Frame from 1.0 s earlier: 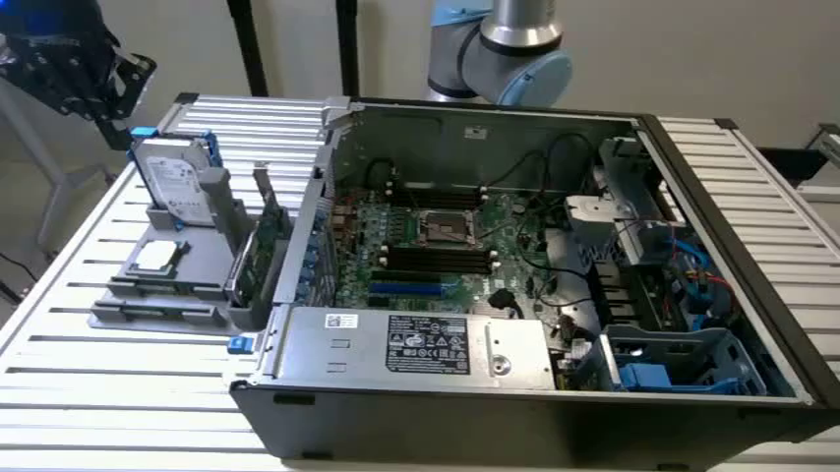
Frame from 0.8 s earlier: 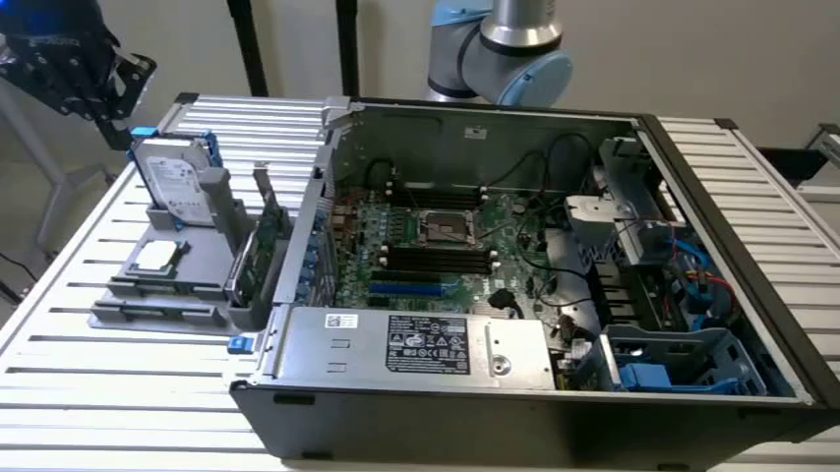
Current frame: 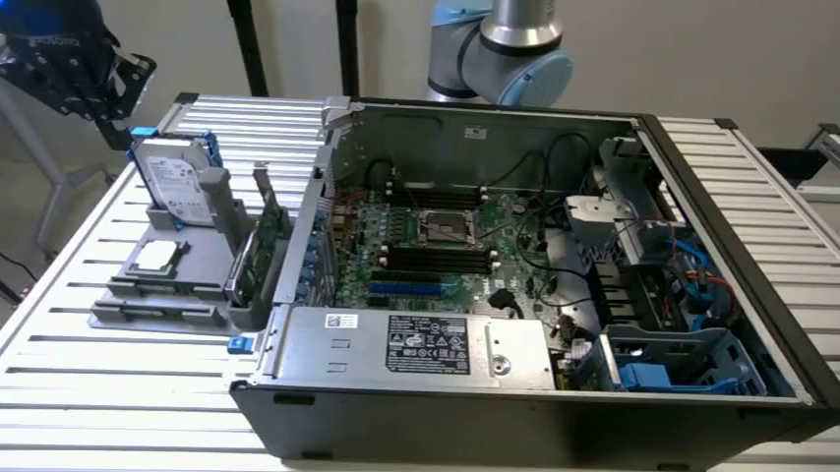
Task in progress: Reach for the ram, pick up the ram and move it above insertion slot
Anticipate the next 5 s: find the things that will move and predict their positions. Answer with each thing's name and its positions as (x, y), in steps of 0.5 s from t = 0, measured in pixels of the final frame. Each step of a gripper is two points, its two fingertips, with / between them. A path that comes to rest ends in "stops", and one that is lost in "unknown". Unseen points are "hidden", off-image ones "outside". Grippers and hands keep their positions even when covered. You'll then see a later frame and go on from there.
gripper: (124, 146)/(124, 146) (124, 146)/(123, 146) (124, 153)/(124, 153) (121, 167)/(120, 167) (116, 183)/(115, 183) (112, 201)/(111, 201) (110, 213)/(109, 213) stops

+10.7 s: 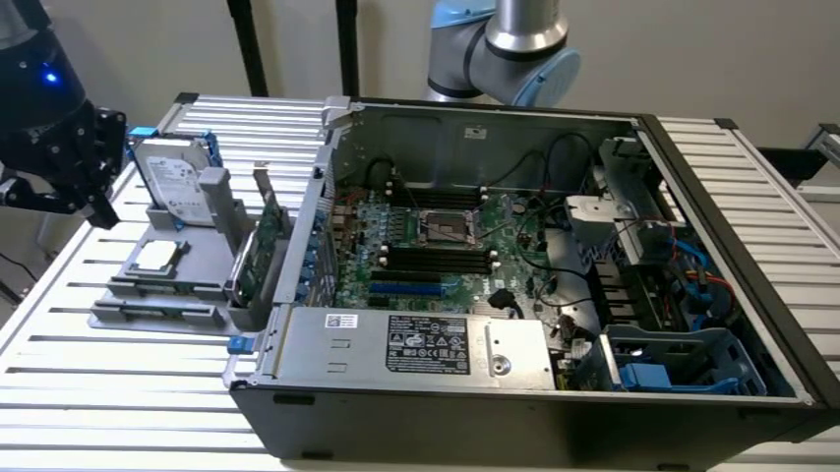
gripper: (107, 225)/(106, 225) (107, 225)/(107, 226) (108, 225)/(106, 227) (115, 221)/(102, 237) (120, 228)/(107, 243) (124, 234)/(112, 249) (128, 240)/(116, 255) (132, 246)/(120, 261) (136, 252)/(124, 267) (139, 258)/(128, 273) (141, 265)/(131, 280)

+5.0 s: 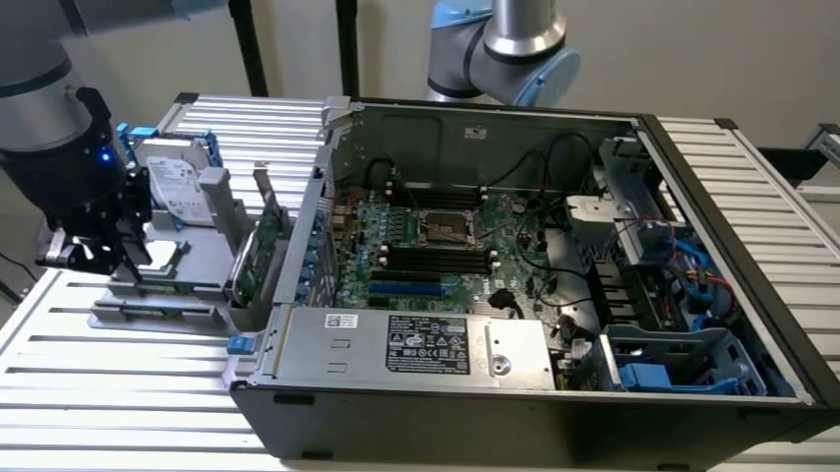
gripper: (141, 265)/(131, 280) (144, 271)/(134, 286) (147, 276)/(138, 292) (149, 282)/(141, 297) (152, 287)/(144, 302) (155, 291)/(148, 307) (158, 296)/(151, 311) (161, 300)/(154, 316) stops

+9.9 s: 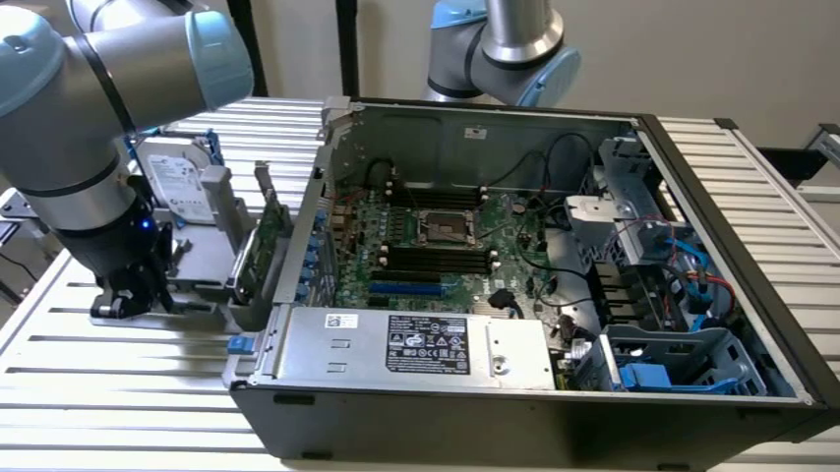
green RAM stick: (156, 308) (154, 304) (150, 298) (144, 290) (147, 282) (144, 270) (140, 256) (151, 243) (161, 230) (175, 216) (192, 203)
gripper: (162, 309)/(161, 312) (160, 306)/(159, 309) (157, 301)/(156, 304) (153, 293)/(151, 295) (155, 284)/(153, 287) (152, 272)/(151, 275) (149, 259)/(148, 262) (149, 244)/(148, 247) (164, 233)/(163, 236) (181, 220)/(180, 223) (200, 207)/(198, 210)

